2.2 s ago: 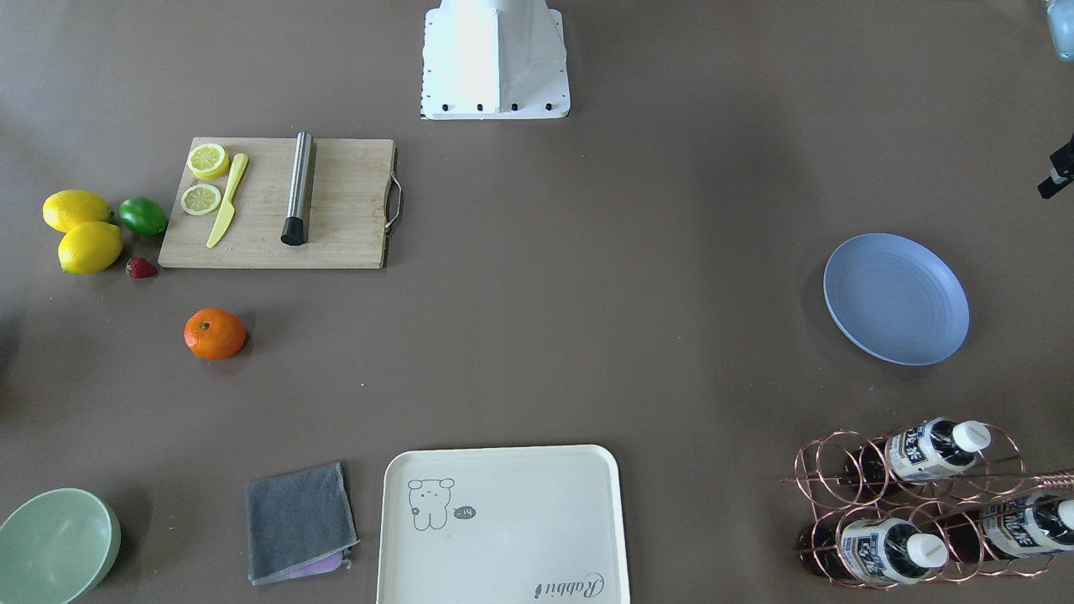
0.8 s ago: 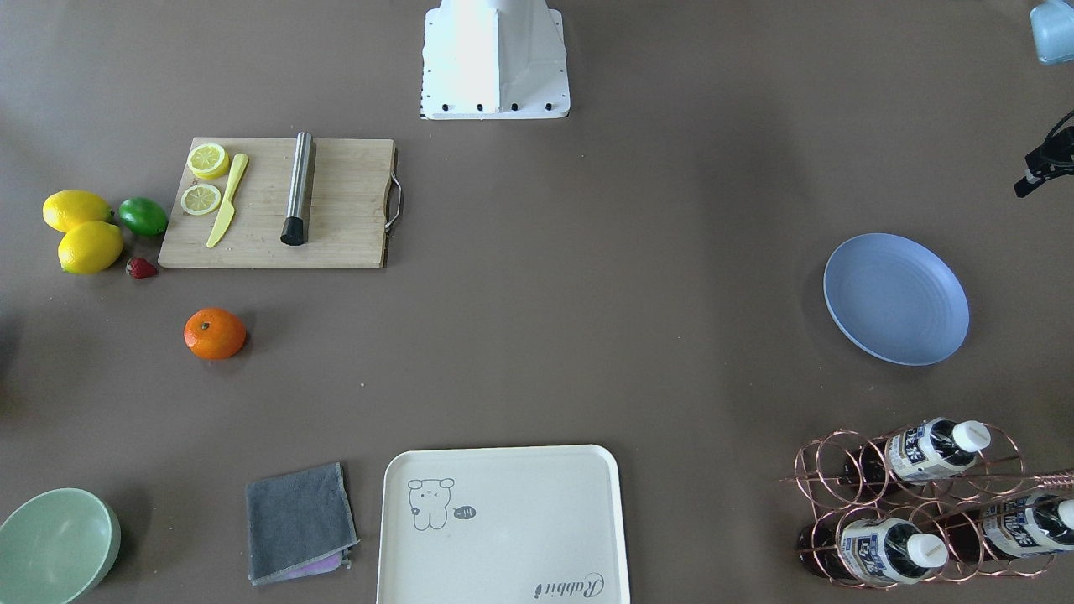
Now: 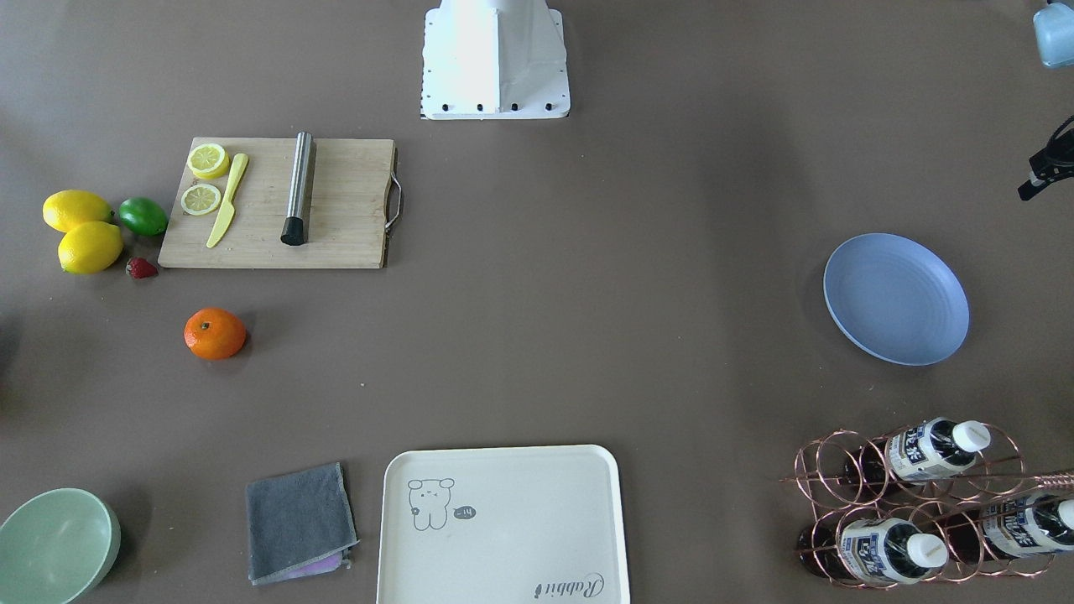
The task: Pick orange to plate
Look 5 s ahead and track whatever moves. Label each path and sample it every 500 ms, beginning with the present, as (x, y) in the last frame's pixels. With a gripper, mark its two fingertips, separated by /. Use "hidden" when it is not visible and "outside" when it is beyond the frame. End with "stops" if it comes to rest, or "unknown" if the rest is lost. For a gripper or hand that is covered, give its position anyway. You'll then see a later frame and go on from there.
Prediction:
blue plate: (896, 299) (896, 299) (896, 299) (896, 299) (896, 299) (896, 299) (893, 297) (889, 294) (885, 292) (757, 290) (626, 288)
robot's left gripper: outside/(1025, 196) outside/(1031, 203) outside/(1032, 204) outside/(1028, 204) (1065, 224)/(1007, 214) (1005, 282)/(952, 274) (985, 296)/(937, 289) (964, 298)/(937, 294) (938, 296)/(935, 295) (820, 280)/(818, 280) (658, 269)/(656, 269)
robot's right gripper: outside outside outside outside outside outside outside outside outside outside (67, 291)/outside

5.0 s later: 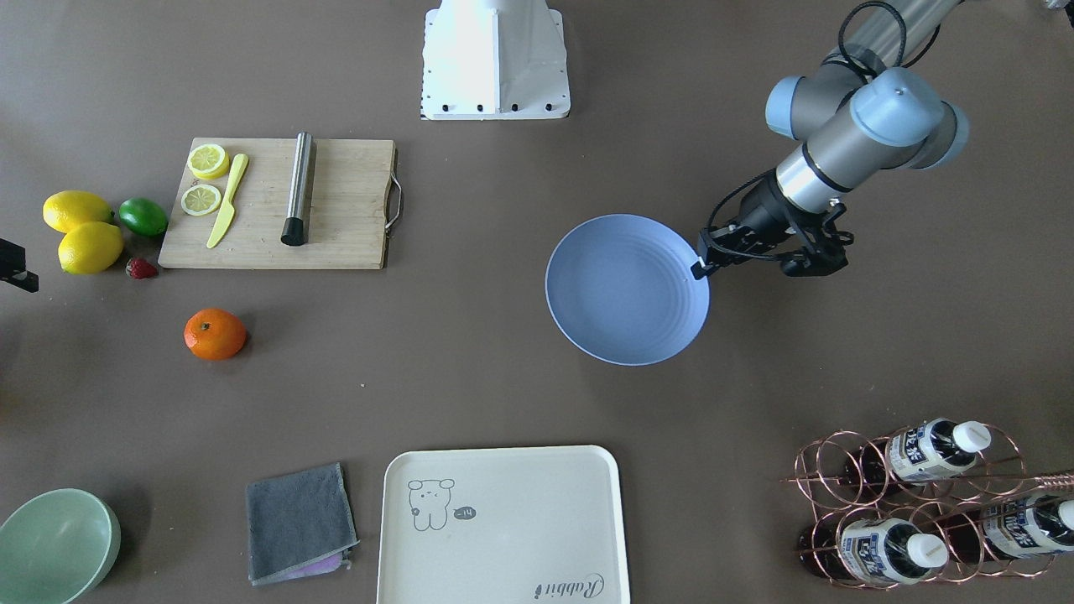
blue plate: (628, 289) (537, 273) (501, 269) stops
orange: (215, 334) (215, 334) (215, 334) (215, 334) (215, 334) (289, 302) (370, 269) (421, 265) (472, 261) (488, 260) (488, 260)
robot's left gripper: (660, 270)/(658, 270) (584, 256)/(582, 256) (568, 262)/(566, 262) (569, 264)/(567, 264) (585, 262)/(552, 261) (594, 259)/(552, 257) (706, 290)/(656, 284) (781, 295)/(732, 289) (790, 294)/(740, 289) (817, 296)/(767, 292) (973, 296)/(919, 286)
robot's right gripper: (65, 290)/outside (156, 315)/(88, 334) (217, 334)/(153, 350) (237, 333)/(173, 348) (245, 329)/(185, 342) (267, 319)/(216, 329) (431, 256)/(382, 256) (510, 259)/(466, 249) (513, 268)/(468, 257) (497, 277)/(442, 264) (293, 292)/(231, 285)

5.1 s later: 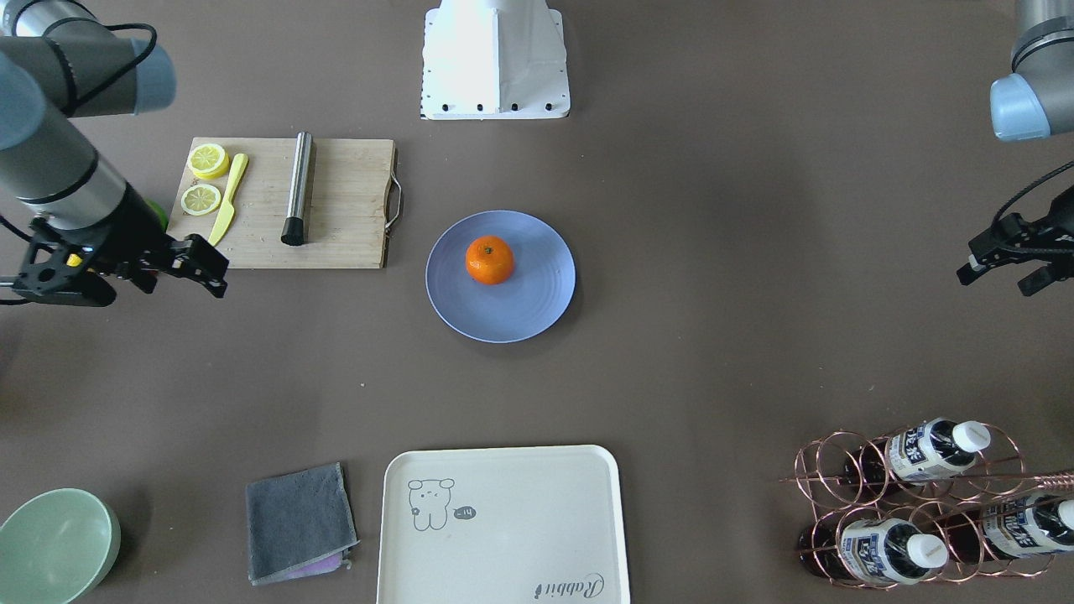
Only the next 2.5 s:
robot's left gripper: (1014, 292)/(957, 281) outside/(1057, 257) outside/(1072, 239) outside outside outside
robot's right gripper: (225, 293)/(160, 289) outside outside outside stops

